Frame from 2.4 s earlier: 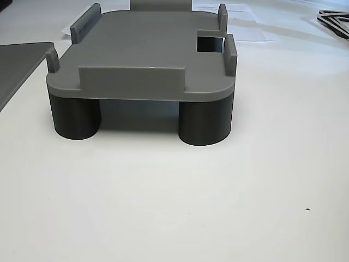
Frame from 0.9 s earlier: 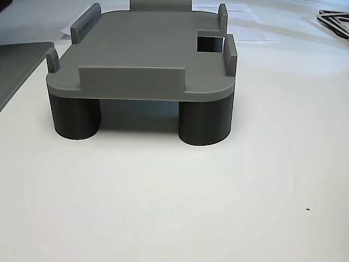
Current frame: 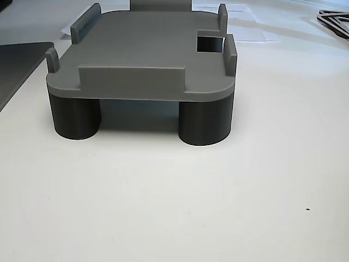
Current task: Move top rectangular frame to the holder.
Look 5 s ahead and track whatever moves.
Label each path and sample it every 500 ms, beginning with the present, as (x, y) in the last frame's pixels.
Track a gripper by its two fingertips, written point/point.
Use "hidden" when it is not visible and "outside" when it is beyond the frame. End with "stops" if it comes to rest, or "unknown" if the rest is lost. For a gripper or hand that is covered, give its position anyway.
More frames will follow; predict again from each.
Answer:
wooden rectangular frame: hidden hidden hidden hidden (156, 17) (152, 26) (150, 33) (148, 39) stops
black robot gripper: outside outside outside outside (75, 38)/(88, 34) (72, 42)/(85, 39) (73, 33)/(88, 29) (77, 15)/(96, 8) outside outside outside

